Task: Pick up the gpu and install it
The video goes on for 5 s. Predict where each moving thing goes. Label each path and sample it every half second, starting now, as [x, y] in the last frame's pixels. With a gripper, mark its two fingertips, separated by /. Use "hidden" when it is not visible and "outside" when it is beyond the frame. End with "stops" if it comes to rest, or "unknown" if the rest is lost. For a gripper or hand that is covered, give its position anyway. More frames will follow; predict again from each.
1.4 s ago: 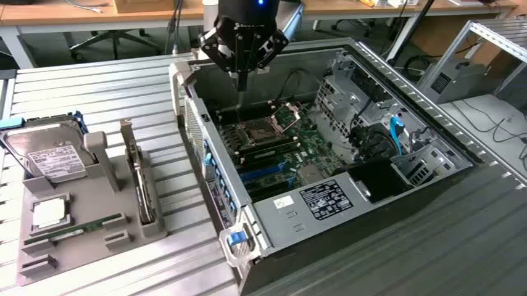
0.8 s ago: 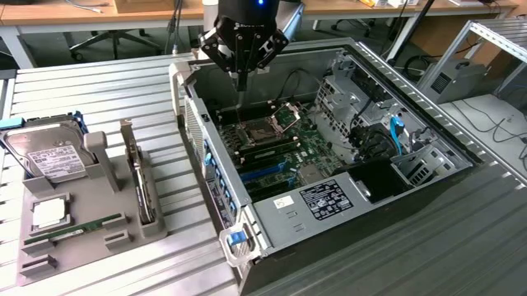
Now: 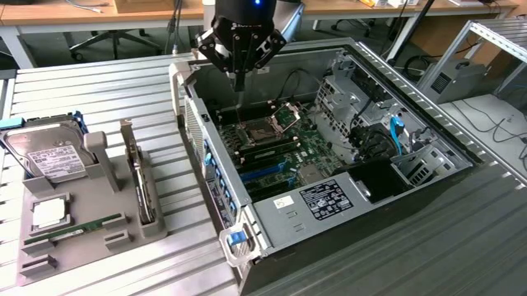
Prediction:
gripper: [239, 85]/[238, 85] [233, 86]/[233, 86] [228, 87]/[228, 87] [223, 88]/[223, 88] [216, 89]/[216, 89] [209, 90]/[208, 90] [201, 91]/[201, 91] [194, 92]/[193, 92] [187, 93]/[186, 94] [179, 95]/[178, 95] [170, 96]/[169, 96]

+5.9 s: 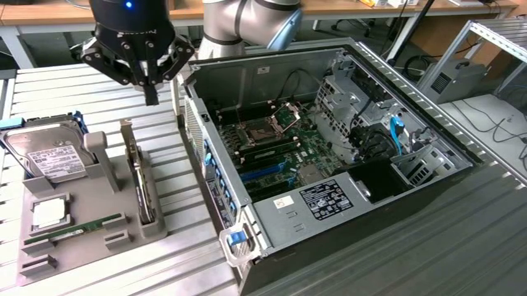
gripper: [152, 99]/[152, 99] [141, 101]/[141, 101] [129, 103]/[129, 103] [122, 104]/[122, 104] [122, 104]/[121, 104] [122, 107]/[122, 107] [123, 113]/[123, 113] [123, 118]/[123, 118] [123, 123]/[123, 123] [123, 125]/[123, 125] [120, 126]/[119, 126]

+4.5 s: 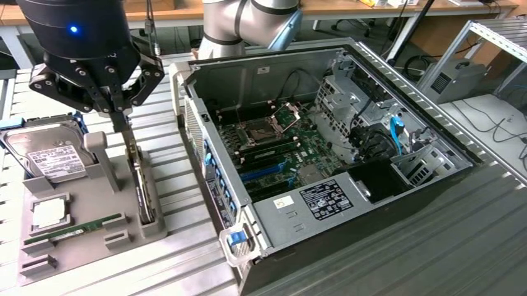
gripper: [123, 125]/[123, 125] [120, 126]/[119, 126] [118, 126]/[118, 126] [118, 126]/[118, 126] [118, 126]/[118, 126] [124, 125]/[112, 127] [133, 123]/[102, 128] [136, 122]/[99, 128] [137, 124]/[100, 130] [138, 129]/[102, 135] [139, 133]/[103, 139]

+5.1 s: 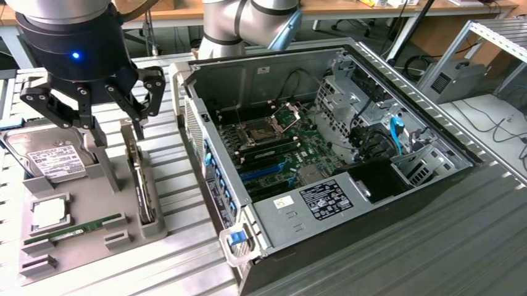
gripper: [139, 133]/[104, 139] [140, 136]/[105, 142] [141, 140]/[107, 146] [142, 142]/[108, 148] [143, 145]/[109, 151] [144, 148]/[111, 154] [144, 150]/[112, 156] [145, 153]/[113, 159] [146, 154]/[114, 161] [146, 157]/[115, 163] [147, 160]/[116, 166]

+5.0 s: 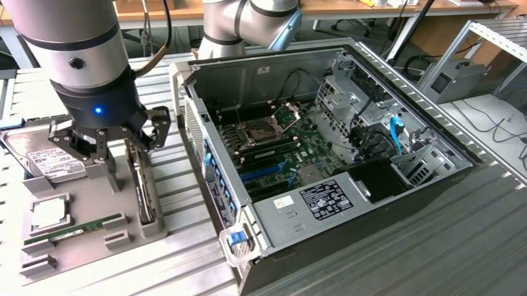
gripper: [147, 160]/[116, 166] [148, 163]/[118, 169] [149, 166]/[119, 172] [150, 168]/[120, 174] [151, 171]/[121, 177] [152, 174]/[123, 180] [152, 176]/[124, 182] [153, 179]/[125, 185] stops

